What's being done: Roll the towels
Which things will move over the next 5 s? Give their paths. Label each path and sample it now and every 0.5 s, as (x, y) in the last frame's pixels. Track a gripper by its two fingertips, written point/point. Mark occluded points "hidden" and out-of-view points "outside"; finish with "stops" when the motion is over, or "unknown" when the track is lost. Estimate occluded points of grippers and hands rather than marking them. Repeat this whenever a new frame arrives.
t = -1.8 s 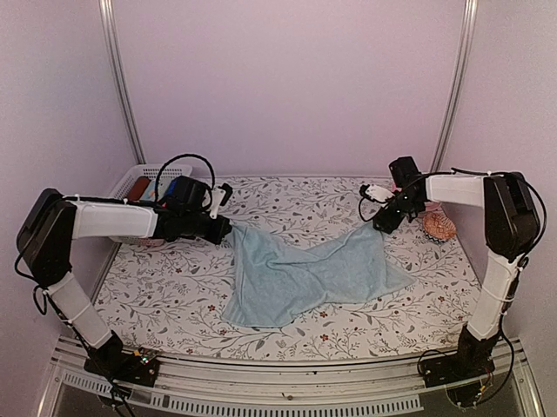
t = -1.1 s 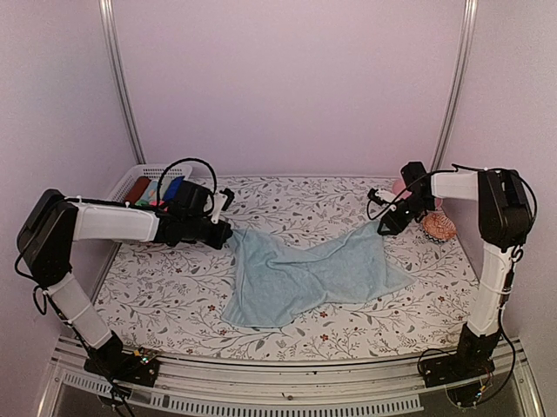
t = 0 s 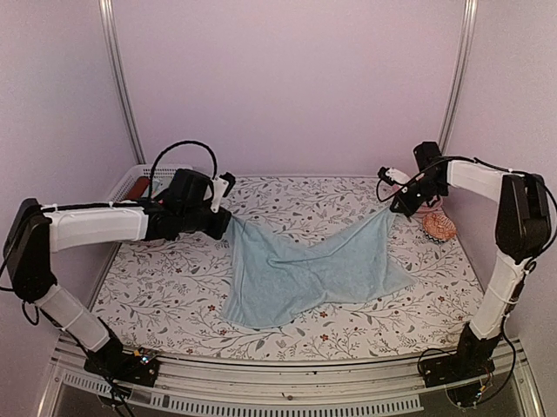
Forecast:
light blue towel: (309, 270) (319, 242) (318, 237) (309, 249) (309, 253) (310, 256) (309, 261) (309, 266) stops
robot's left gripper: (228, 218)/(229, 218) (204, 186)/(205, 186) (187, 190)/(188, 190) (213, 213)/(214, 213) (223, 208)/(223, 208) (211, 213)/(211, 213) (212, 224)/(212, 225) (211, 248)/(211, 249) (206, 261)/(206, 262) (210, 273)/(211, 273) (213, 280)/(213, 280)
robot's right gripper: (393, 209)/(393, 209) (431, 177)/(431, 177) (436, 180)/(436, 179) (393, 200)/(393, 199) (389, 201)/(389, 201) (396, 211)/(397, 211) (402, 230)/(402, 229) (411, 248)/(411, 248) (414, 267)/(414, 266) stops

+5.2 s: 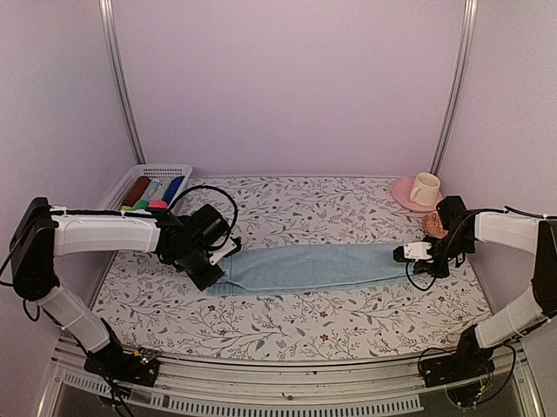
robot's left gripper: (212, 279)/(212, 279) (209, 279)/(209, 280) (206, 278)/(212, 285) (199, 262)/(217, 283) (210, 252)/(210, 252) (215, 256)/(215, 256) (218, 264)/(218, 264) (217, 265)/(217, 265) (216, 269)/(216, 269) (209, 253)/(225, 266) (219, 239)/(219, 239)
robot's right gripper: (415, 271)/(415, 270) (417, 271)/(417, 270) (418, 278)/(417, 271) (418, 274)/(417, 258) (406, 243)/(410, 236) (406, 249)/(412, 243) (407, 247)/(407, 247) (408, 246)/(408, 245) (408, 241)/(408, 241) (407, 240)/(412, 236) (390, 228)/(390, 228)

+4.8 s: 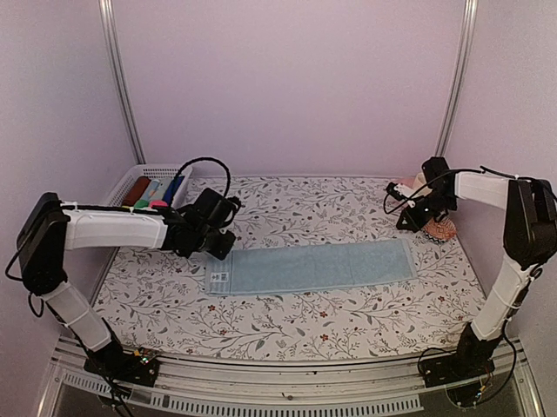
light blue towel: (312, 268) (312, 268) (312, 268) (312, 268) (312, 268) (316, 266) (323, 263) (321, 263) (306, 264) (289, 266) (274, 268)
robot's left gripper: (221, 238)/(224, 239) (224, 255)/(224, 255) (218, 253)/(228, 257) (218, 230)/(241, 241) (217, 240)/(241, 254) (219, 242)/(243, 258) (220, 242)/(244, 258) (221, 244)/(245, 260) (207, 235)/(238, 249) (177, 227)/(210, 236) (173, 233)/(206, 242)
robot's right gripper: (397, 227)/(398, 226) (386, 241)/(386, 241) (387, 245)/(393, 241) (407, 256)/(418, 252) (405, 263)/(414, 261) (407, 259)/(407, 259) (417, 238)/(417, 238) (411, 239)/(411, 239) (362, 230)/(362, 230) (292, 229)/(292, 229) (259, 240)/(259, 240)

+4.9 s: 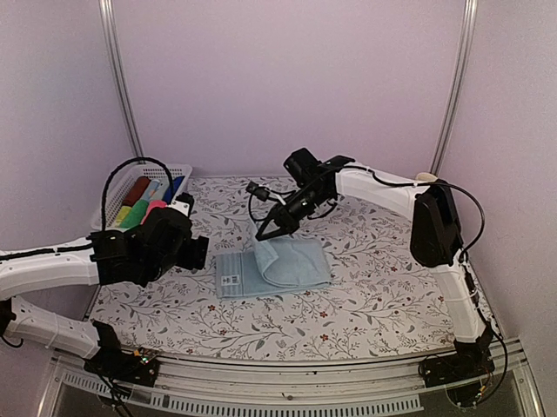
robot's left gripper: (173, 233)/(206, 242) (173, 235)/(207, 245) (177, 236)/(213, 247) (220, 234)/(237, 240) (237, 245)/(243, 247) (232, 253)/(239, 255) (214, 239)/(236, 246) (241, 254)/(248, 256) (237, 285)/(238, 285) (232, 287)/(237, 289) (227, 265)/(240, 271)
robot's right gripper: (260, 238)/(260, 237) (256, 245)/(256, 245) (250, 251)/(252, 247) (305, 218)/(306, 215) (300, 238)/(300, 238) (302, 249)/(303, 248) (305, 245)/(307, 243) (306, 240)/(306, 238) (308, 251)/(309, 250) (309, 251)/(310, 250) (310, 241)/(310, 240)

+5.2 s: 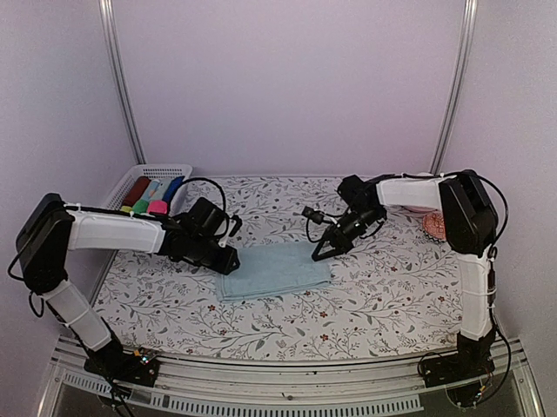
light blue towel: (273, 270) (273, 270) (273, 270) (273, 270) (273, 270) (283, 252) (317, 230) stops
robot's left gripper: (230, 263)/(238, 266) (227, 273)/(235, 276) (219, 263)/(239, 271) (196, 248)/(226, 256) (183, 254)/(215, 259) (179, 250)/(211, 255) (184, 248)/(215, 253) (217, 243)/(241, 264) (277, 240)/(281, 271) (296, 251)/(291, 272) (299, 252)/(296, 265)
robot's right gripper: (314, 259)/(314, 258) (323, 286)/(323, 286) (324, 271)/(325, 267) (298, 231)/(307, 206) (258, 257)/(268, 231) (266, 243)/(281, 219) (327, 210)/(347, 194) (337, 235)/(347, 208) (362, 220)/(373, 191) (372, 212)/(385, 184) (374, 213)/(387, 187)

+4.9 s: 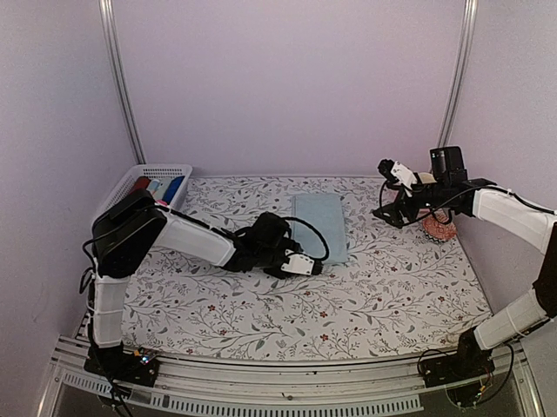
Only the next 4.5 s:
light blue towel: (319, 229) (318, 230) (317, 239) (314, 245) (313, 245) (313, 244) (313, 244) (313, 247) stops
robot's left gripper: (300, 252)/(296, 267) (298, 259)/(298, 260) (298, 272)/(298, 273) (292, 279)/(292, 279) (295, 272)/(295, 272) (292, 271)/(292, 272) (293, 271)/(293, 272) (290, 271)/(289, 281) (285, 264)/(284, 295) (293, 271)/(291, 297)
robot's right gripper: (374, 212)/(387, 186) (374, 236)/(381, 204) (370, 274)/(367, 236) (357, 295)/(350, 263) (342, 287)/(338, 259) (342, 281)/(340, 269) (339, 285)/(337, 267) (337, 278)/(337, 277) (336, 281)/(336, 281) (341, 280)/(341, 279)

